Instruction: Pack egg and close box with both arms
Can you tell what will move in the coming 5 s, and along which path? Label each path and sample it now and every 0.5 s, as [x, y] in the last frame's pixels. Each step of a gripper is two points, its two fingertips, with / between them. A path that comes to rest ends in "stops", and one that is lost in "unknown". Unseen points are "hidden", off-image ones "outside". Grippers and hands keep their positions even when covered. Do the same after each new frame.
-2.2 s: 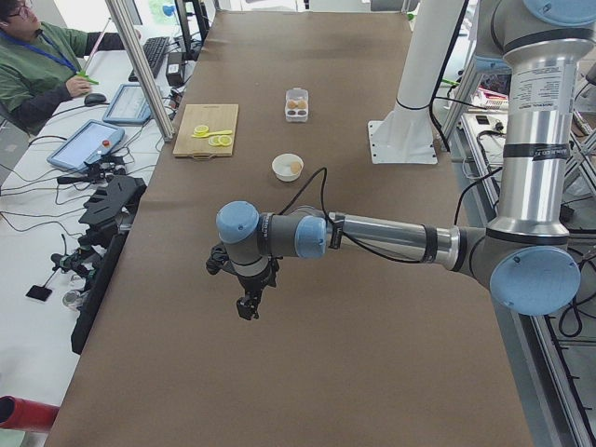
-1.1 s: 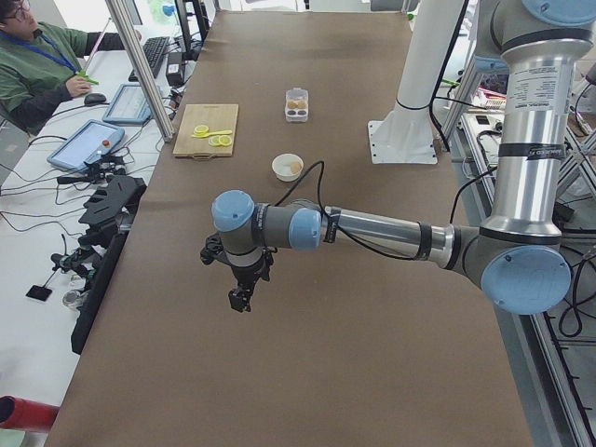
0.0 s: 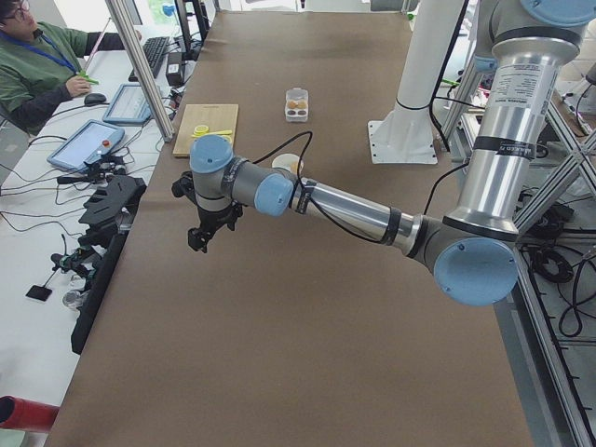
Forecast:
robot's left gripper: [207, 252]/[231, 232] [191, 206]/[215, 189] [213, 167]/[235, 154] [250, 154]/[271, 145] [274, 166]/[294, 160] [288, 169]/[305, 164] [292, 165]/[307, 161] [286, 165]/[302, 160] [281, 166]/[296, 161] stops
robot's right gripper: [307, 12]/[308, 4] [302, 11]/[301, 2] [298, 11]/[297, 2] stops

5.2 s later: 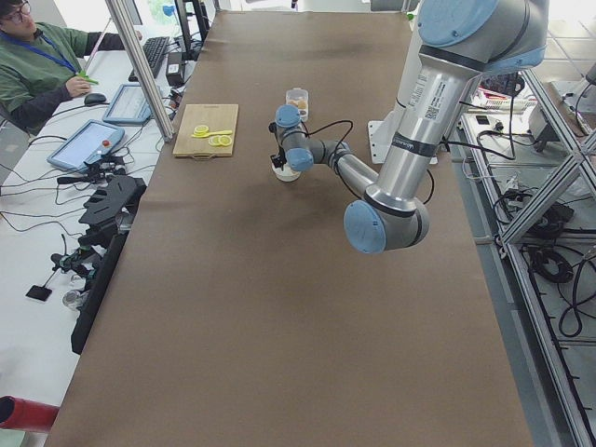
robot's left gripper: [282, 169]/[298, 164] [286, 169]/[301, 164] [287, 170]/[301, 165] [287, 171]/[300, 167] [288, 171]/[299, 167] [287, 163]/[297, 159] [288, 144]/[298, 140] [289, 125]/[299, 121] [300, 115]/[310, 112] [302, 101]/[312, 99] [299, 96]/[309, 94]

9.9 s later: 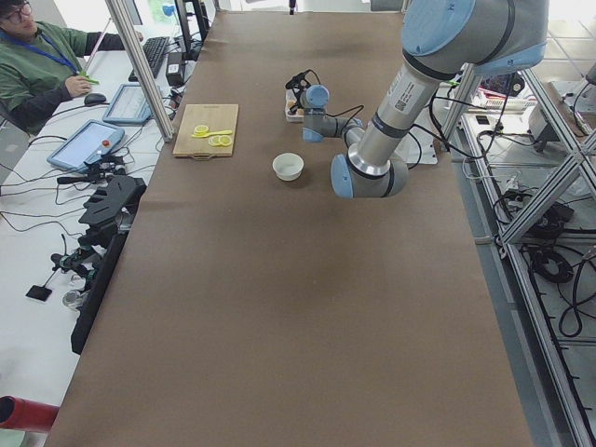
robot's left gripper: [296, 108]/[301, 103] [303, 118]/[303, 117] [303, 118]/[303, 118] [296, 118]/[296, 118] stops
robot's right gripper: [296, 19]/[295, 12] [296, 19]/[296, 13] [297, 20]/[297, 17] [295, 23]/[297, 19] [293, 32]/[295, 29] [295, 44]/[297, 42] [293, 69]/[295, 66] [293, 82]/[295, 81] [294, 89]/[296, 89] stops

